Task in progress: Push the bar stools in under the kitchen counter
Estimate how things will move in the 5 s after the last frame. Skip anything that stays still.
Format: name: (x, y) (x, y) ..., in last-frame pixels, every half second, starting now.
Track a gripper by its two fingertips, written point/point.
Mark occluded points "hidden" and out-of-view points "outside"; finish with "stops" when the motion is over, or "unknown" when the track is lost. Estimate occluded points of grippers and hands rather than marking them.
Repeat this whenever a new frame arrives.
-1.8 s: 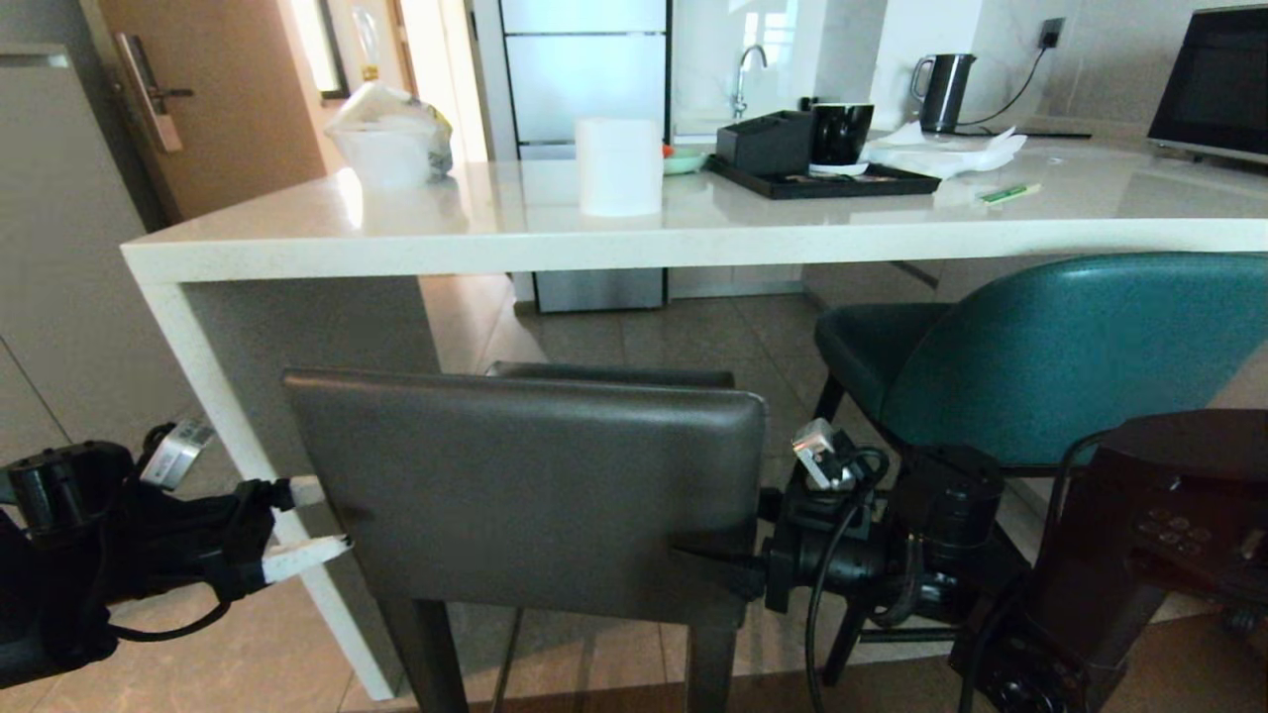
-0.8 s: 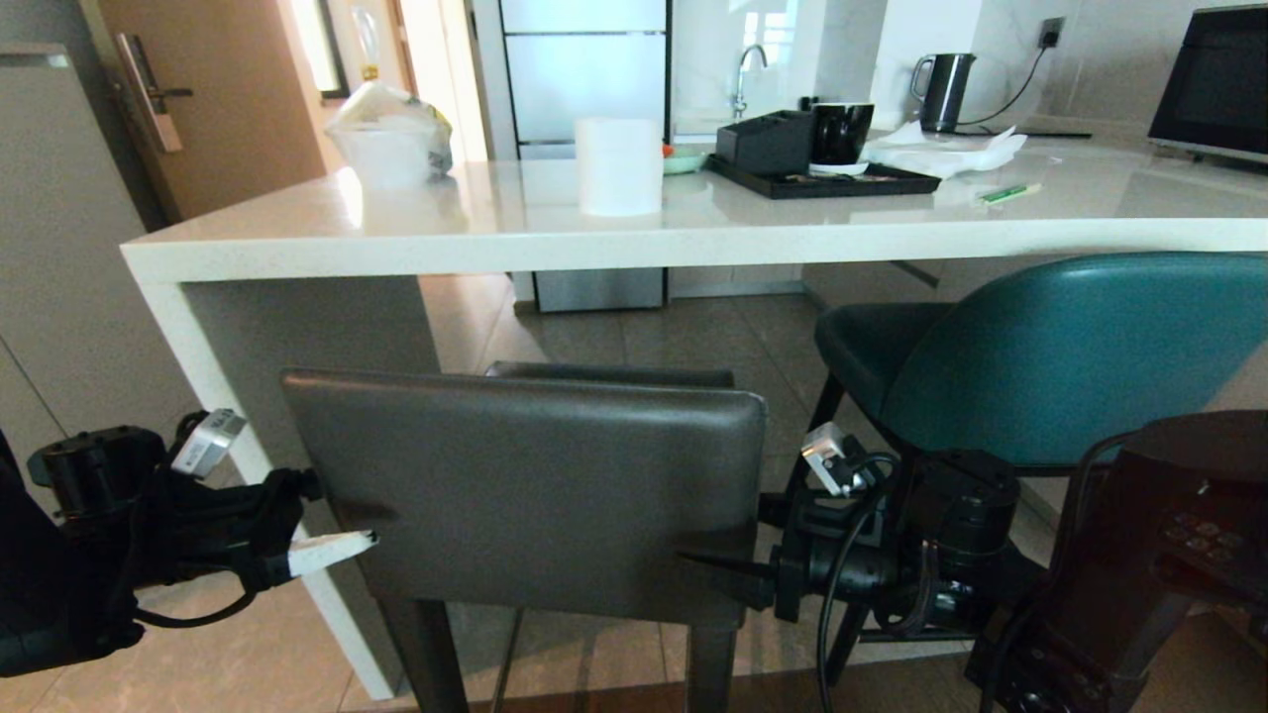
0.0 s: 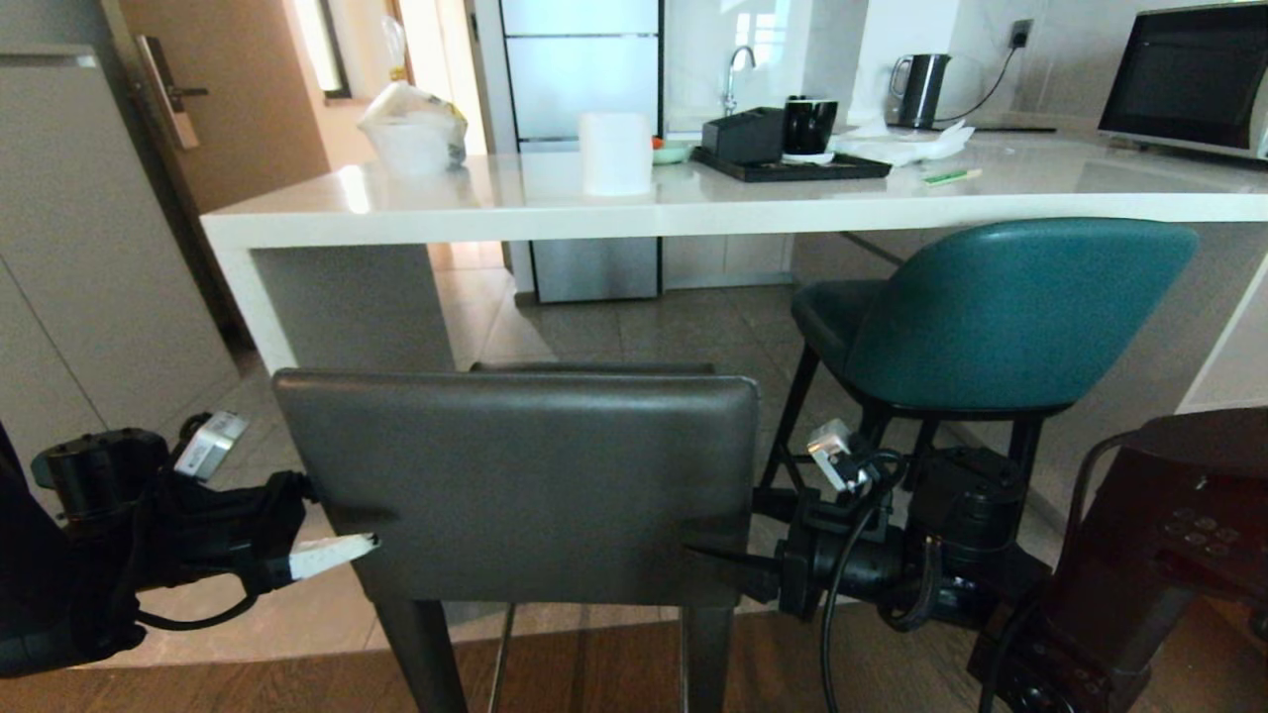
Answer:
robot's left gripper: (384, 455)/(370, 520) (385, 457)/(371, 521) (353, 453)/(344, 514) (360, 455)/(349, 516) (366, 470)/(353, 538) (371, 481)/(356, 552) (368, 489)/(352, 562) (360, 489)/(345, 559) (316, 473)/(310, 533) (245, 455)/(250, 523) (113, 414)/(127, 469)
robot's right gripper: (695, 503)/(696, 501) (696, 502)/(698, 500) (708, 491)/(709, 489) (730, 471)/(731, 469) (732, 474)/(733, 472) (737, 476)/(738, 474) (740, 478)/(741, 476) (745, 479)/(746, 477) (776, 460)/(777, 458) (837, 372)/(838, 370) (1003, 332)/(1003, 331)

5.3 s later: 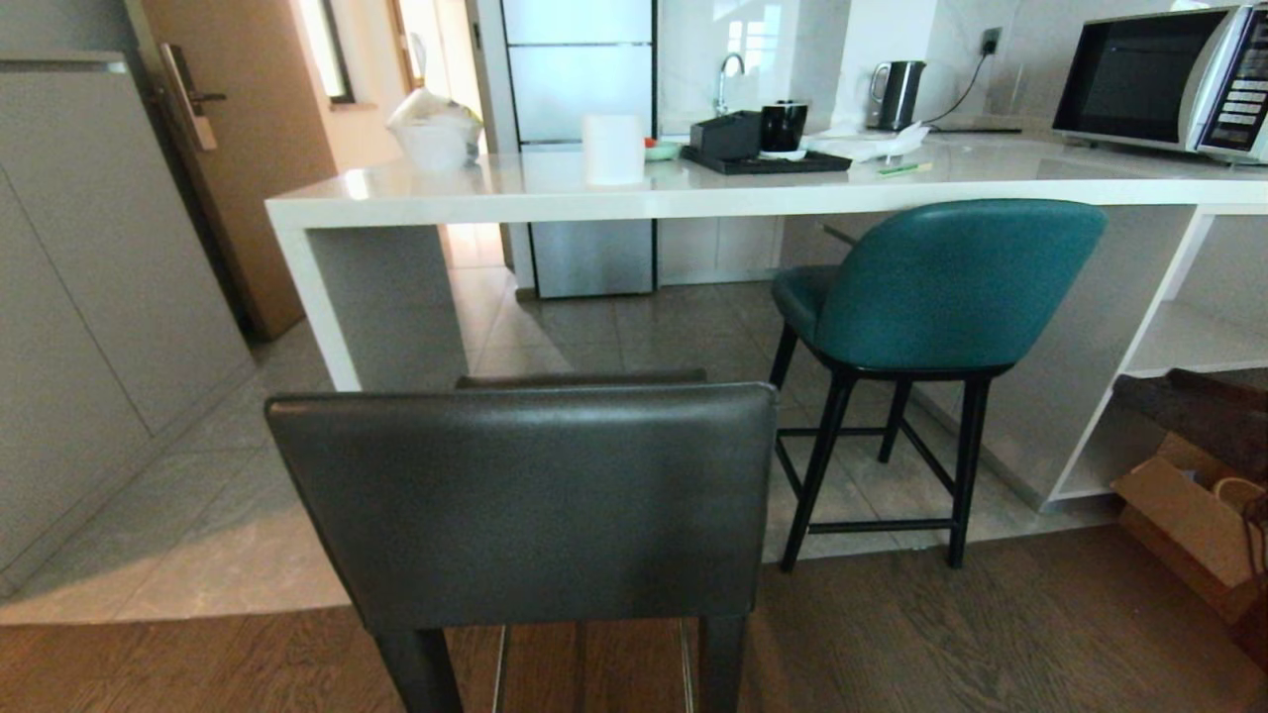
robot's right gripper: (1163, 343)/(1165, 343) outside outside stops

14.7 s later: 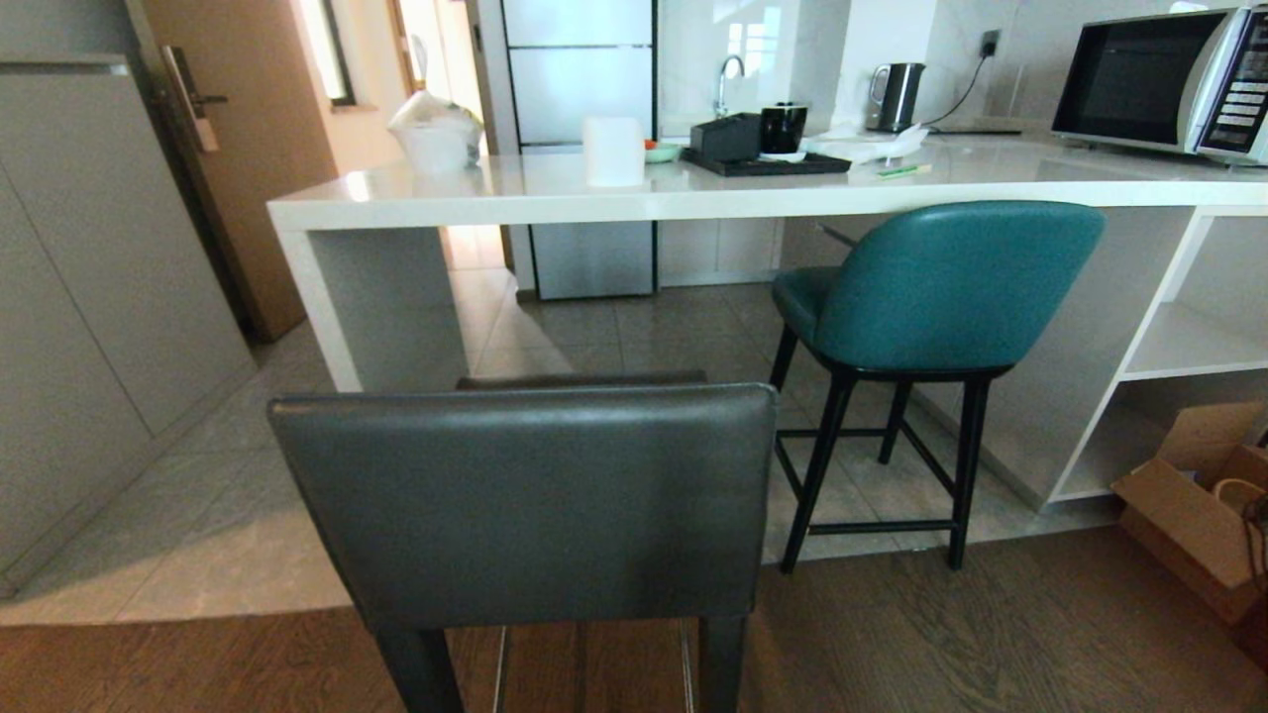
dark grey leather bar stool: (539, 529) (525, 528) (511, 527) (434, 525) (344, 522) (257, 519) (198, 516) (164, 515) (155, 515) (155, 515) (148, 525)

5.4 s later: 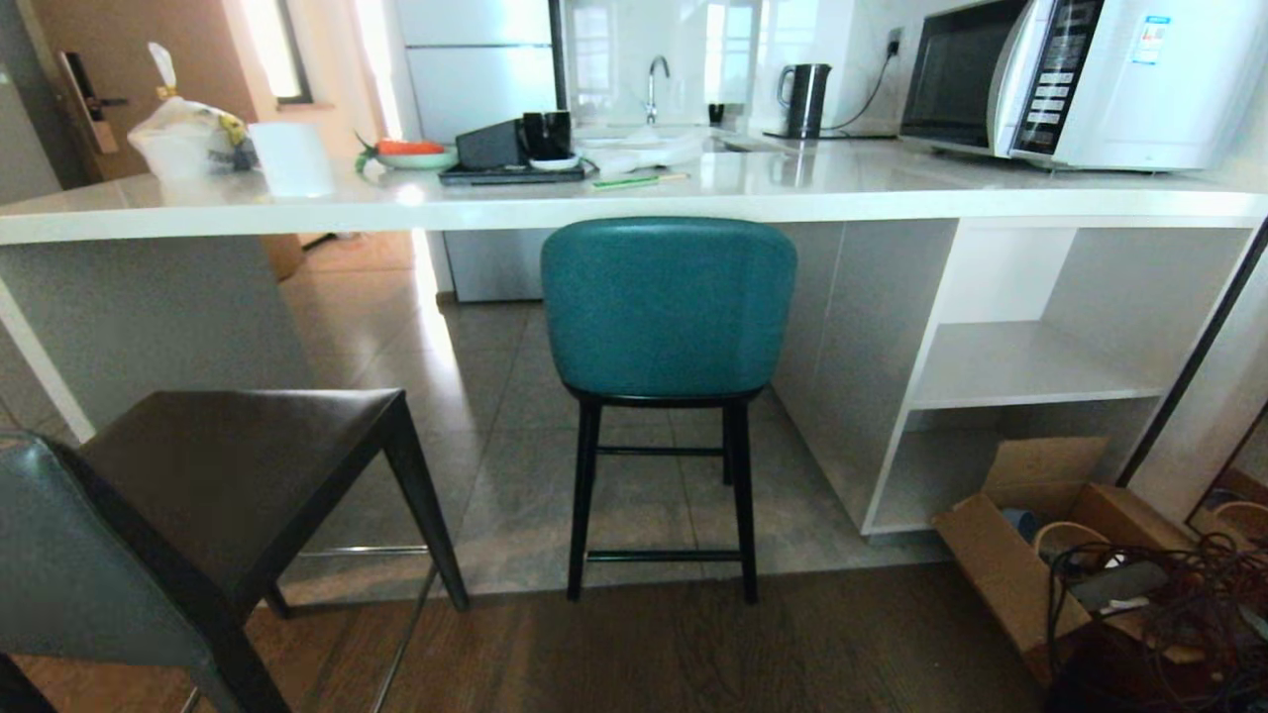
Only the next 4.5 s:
dark grey leather bar stool: (129, 555) (120, 601) (102, 639) (76, 673) (64, 692) (58, 704) stops
robot's left gripper: outside outside outside outside outside outside outside outside outside (63, 664)/(68, 665)

